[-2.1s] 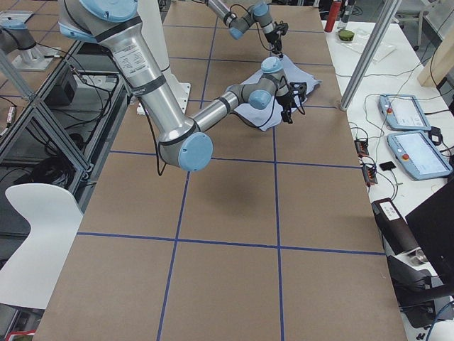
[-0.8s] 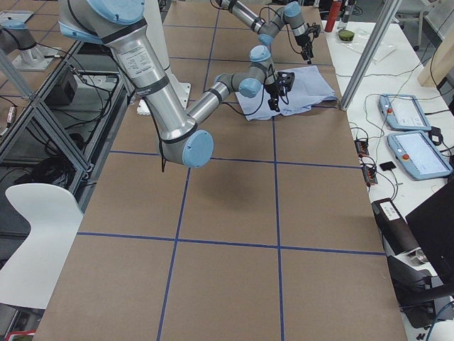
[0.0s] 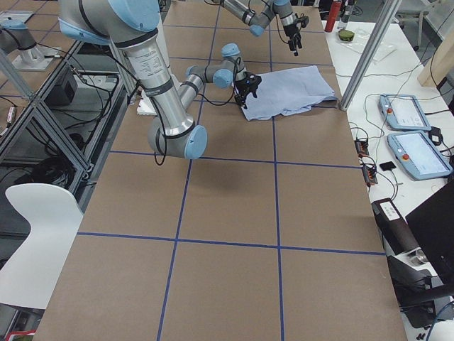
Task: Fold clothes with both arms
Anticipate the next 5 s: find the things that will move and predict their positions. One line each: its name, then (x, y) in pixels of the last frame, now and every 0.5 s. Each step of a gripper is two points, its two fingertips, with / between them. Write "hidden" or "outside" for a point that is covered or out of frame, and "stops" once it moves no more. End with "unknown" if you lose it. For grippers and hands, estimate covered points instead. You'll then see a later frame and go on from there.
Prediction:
robot's left gripper: (300, 49)/(297, 56) (300, 50)/(296, 57) (300, 50)/(296, 57) (300, 50)/(296, 57) (300, 50)/(296, 57) (300, 50)/(296, 57) (298, 50)/(295, 56) (269, 56)/(266, 59) (247, 65)/(248, 67) (238, 74)/(240, 76) (234, 78)/(235, 80)
robot's right gripper: (255, 98)/(246, 109) (253, 103)/(244, 112) (253, 106)/(244, 115) (253, 108)/(246, 115) (254, 107)/(248, 113) (253, 107)/(251, 109) (252, 104)/(252, 104) (252, 97)/(252, 98) stops

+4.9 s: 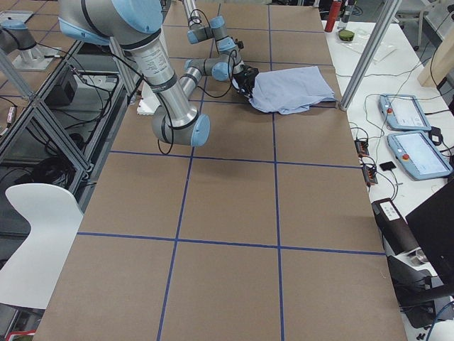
light blue shirt: (287, 89) (287, 89) (287, 89) (281, 91) (269, 94) (257, 97) (246, 100) (248, 100) (251, 101) stops
robot's left gripper: (235, 77)/(236, 79) (233, 80)/(234, 82) (234, 82)/(234, 82) (233, 80)/(233, 80) (224, 61)/(224, 61) (216, 47)/(216, 47) (229, 59)/(229, 59) (247, 64)/(247, 64) (265, 74)/(265, 74) (270, 77)/(270, 77) (271, 76)/(272, 79)
robot's right gripper: (252, 97)/(252, 98) (252, 96)/(252, 97) (252, 97)/(252, 97) (251, 99)/(251, 99) (231, 89)/(230, 90) (215, 81)/(214, 82) (234, 86)/(233, 87) (256, 90)/(255, 91) (266, 99)/(265, 100) (270, 103)/(269, 104) (274, 95)/(269, 103)

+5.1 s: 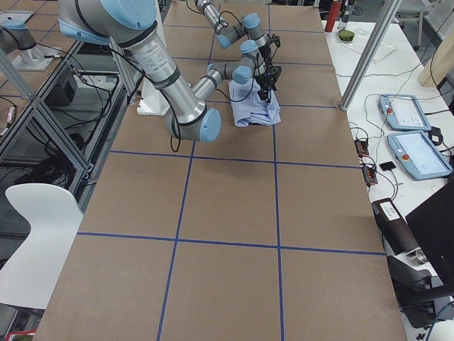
robot's left gripper: (273, 72)/(273, 77) (278, 45)/(274, 52) (283, 13)/(275, 21) outside outside outside outside outside stops
robot's right gripper: (275, 92)/(269, 103) (276, 94)/(272, 107) (281, 114)/(281, 129) (273, 169)/(279, 190) (234, 212)/(237, 237) (230, 211)/(231, 236) stops

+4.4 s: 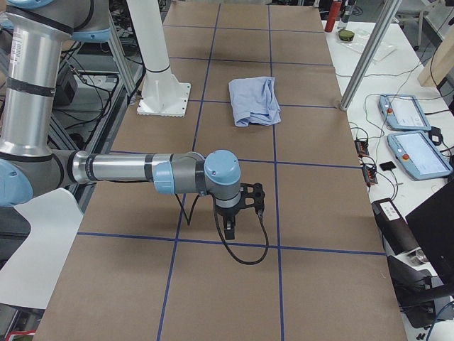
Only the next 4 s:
robot's right gripper: (230, 210)/(231, 235) (230, 210)/(231, 235) (231, 210)/(230, 236) (231, 210)/(230, 235) (232, 208)/(232, 233) (237, 204)/(235, 229) stops

